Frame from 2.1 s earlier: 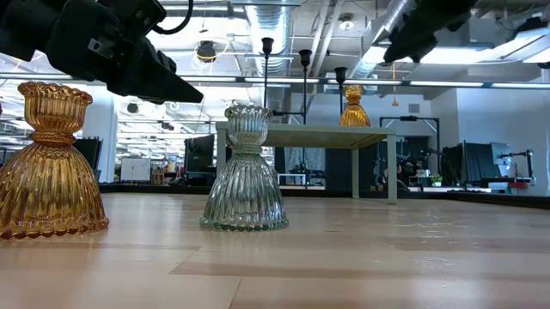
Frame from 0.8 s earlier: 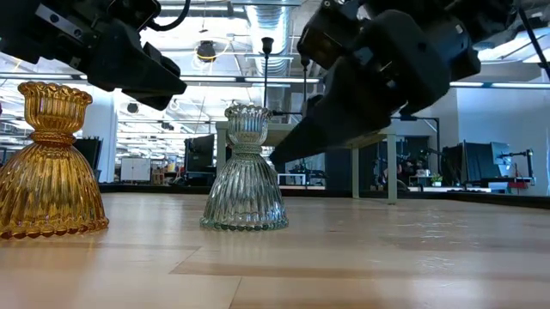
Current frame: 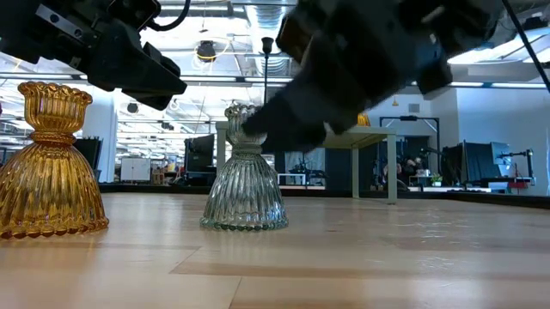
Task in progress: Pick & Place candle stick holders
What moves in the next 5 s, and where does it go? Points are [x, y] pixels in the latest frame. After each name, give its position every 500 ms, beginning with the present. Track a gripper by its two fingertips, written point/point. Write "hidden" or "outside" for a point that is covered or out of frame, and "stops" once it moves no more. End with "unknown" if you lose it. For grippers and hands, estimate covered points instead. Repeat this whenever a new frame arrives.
clear glass candlestick holder: [245, 168] [245, 168] [262, 124] [285, 63] [295, 66] [299, 87] [302, 94] [302, 94] [300, 92] [297, 87] [287, 60]
robot's right gripper: [248, 127]/[240, 151] [237, 128]/[234, 144] [253, 99]/[250, 112] [282, 24]/[282, 37] [290, 50]/[294, 58] [293, 73]/[298, 78] [295, 77]/[300, 82] [295, 76]/[300, 82] [294, 75]/[300, 81] [290, 67]/[295, 73] [281, 39]/[286, 47]

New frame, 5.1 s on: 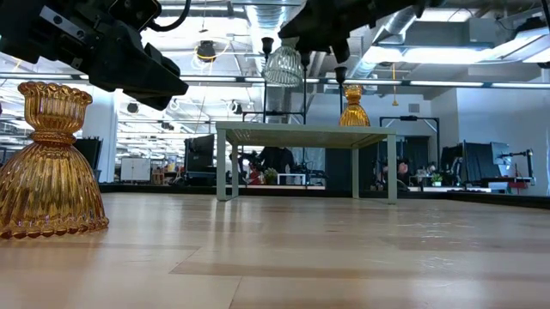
clear glass candlestick holder: [285, 55] [269, 89] [267, 98] [266, 104] [266, 104] [266, 104] [266, 104] [275, 105] [279, 105] [279, 105] [290, 105]
robot's left gripper: [187, 85]/[187, 85] [187, 85]/[187, 85] [187, 85]/[187, 85] [193, 89]/[193, 88] [223, 80]/[223, 80] [232, 75]/[232, 75] [249, 91]/[249, 91] [263, 85]/[263, 85] [266, 98]/[266, 98] [269, 103]/[269, 103] [282, 99]/[282, 99]
robot's right gripper: [280, 36]/[285, 45] [263, 73]/[269, 77] [256, 96]/[264, 99] [266, 62]/[279, 69] [322, 56]/[322, 57] [331, 82]/[331, 82] [354, 88]/[354, 88] [386, 119]/[386, 119] [384, 109]/[384, 109] stops

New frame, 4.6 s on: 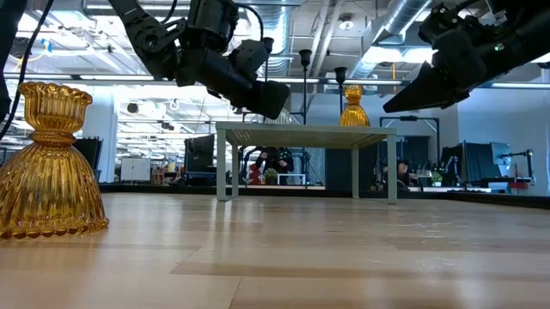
clear glass candlestick holder: [279, 105] [292, 106] [295, 106] [297, 106] stops
robot's left gripper: [270, 103]/[270, 103] [284, 98]/[284, 98] [284, 98]/[284, 98] [290, 95]/[290, 95] [295, 91]/[295, 91] [292, 86]/[292, 86] [236, 60]/[236, 60] [140, 117]/[140, 117] [42, 148]/[41, 148] [60, 158]/[56, 157] [83, 138]/[50, 130]

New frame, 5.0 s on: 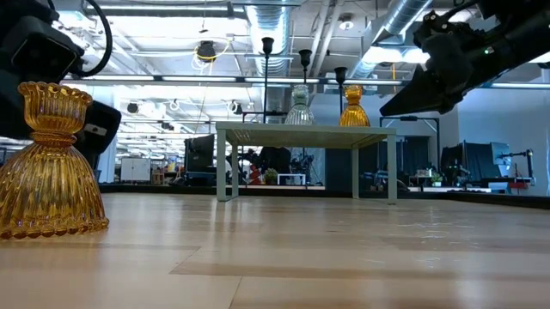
amber glass candlestick holder: [51, 160] [51, 160] [63, 160] [66, 160] [68, 160] [76, 161] [99, 161] [118, 161] [139, 153] [176, 132] [237, 77]
robot's left gripper: [83, 138]/[50, 130] [84, 131]/[13, 121] [112, 152]/[43, 145] [127, 129]/[38, 106] [137, 127]/[45, 102] [141, 126]/[65, 103] [166, 170]/[83, 150] [175, 157]/[105, 137] [186, 142]/[149, 127] [212, 106]/[197, 91] [262, 51]/[261, 39]
robot's right gripper: [381, 112]/[381, 112] [380, 115]/[380, 115] [380, 114]/[380, 114] [381, 115]/[381, 115] [381, 115]/[381, 115] [381, 115]/[381, 115] [381, 116]/[381, 116] [383, 119]/[383, 119] [385, 121]/[385, 121] [385, 123]/[385, 123] [389, 129]/[389, 129]

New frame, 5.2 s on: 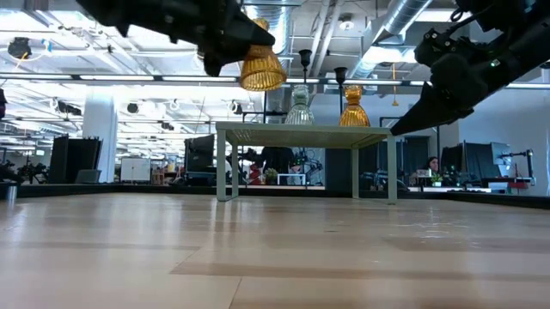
amber glass candlestick holder: [261, 56] [256, 81] [256, 102] stops
robot's left gripper: [271, 49]/[274, 40] [260, 72]/[266, 68] [259, 101]/[267, 100] [262, 104]/[270, 102] [260, 104]/[270, 101] [259, 103]/[273, 100] [257, 91]/[272, 88] [230, 59]/[241, 51] [219, 38]/[218, 30] [224, 49]/[224, 49] [235, 46]/[235, 46]
robot's right gripper: [392, 132]/[392, 132] [393, 132]/[393, 132] [393, 132]/[393, 132] [393, 132]/[393, 132] [393, 132]/[393, 132] [393, 132]/[393, 132] [393, 133]/[393, 133] [394, 134]/[394, 134] [393, 133]/[393, 133] [384, 118]/[384, 118] [377, 78]/[377, 78]

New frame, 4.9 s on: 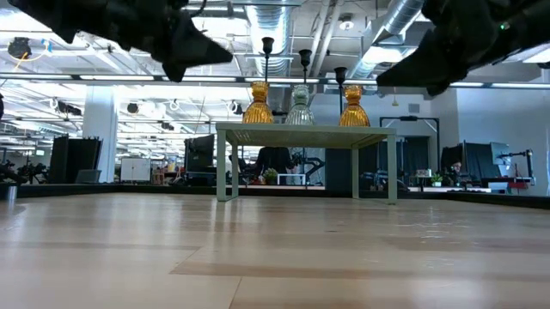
robot's left gripper: [232, 56]/[232, 56] [250, 11]/[250, 11] [278, 41]/[278, 41] [299, 55]/[299, 55] [300, 80]/[300, 80] [289, 78]/[289, 78] [289, 86]/[289, 86] [293, 86]/[293, 86] [291, 65]/[291, 65] [266, 26]/[266, 26] outside
robot's right gripper: [377, 82]/[377, 82] [374, 56]/[374, 56] [386, 70]/[386, 70] [387, 74]/[387, 74] [386, 77]/[386, 77] [387, 79]/[387, 79] [388, 81]/[388, 81] [388, 81]/[388, 81] [390, 85]/[390, 85] [393, 93]/[393, 93] [398, 52]/[398, 52]

